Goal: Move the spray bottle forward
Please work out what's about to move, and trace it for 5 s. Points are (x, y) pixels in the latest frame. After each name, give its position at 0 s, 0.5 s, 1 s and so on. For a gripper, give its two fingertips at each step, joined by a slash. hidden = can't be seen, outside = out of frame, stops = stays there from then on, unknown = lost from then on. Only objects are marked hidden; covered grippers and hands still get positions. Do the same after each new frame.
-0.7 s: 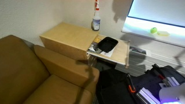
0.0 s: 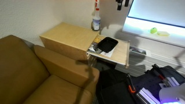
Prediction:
white spray bottle with red trigger: (97, 18) (97, 18) (97, 18) (97, 18) (97, 18) (97, 18) (96, 18) (96, 18) (95, 18) (90, 20) (86, 26)
gripper: (126, 6)/(119, 9) outside outside/(104, 4) (103, 6)/(95, 7) (101, 1)/(92, 1) (100, 2)/(92, 2) (100, 8)/(92, 8) (99, 7)/(95, 7) (99, 8)/(96, 7) (93, 7)/(90, 6) (87, 13)/(84, 13)

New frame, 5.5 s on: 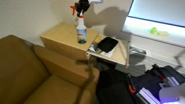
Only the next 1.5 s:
gripper: (81, 15)/(78, 16) (81, 14)/(79, 15) (85, 15)/(82, 16) (89, 19)/(83, 21)

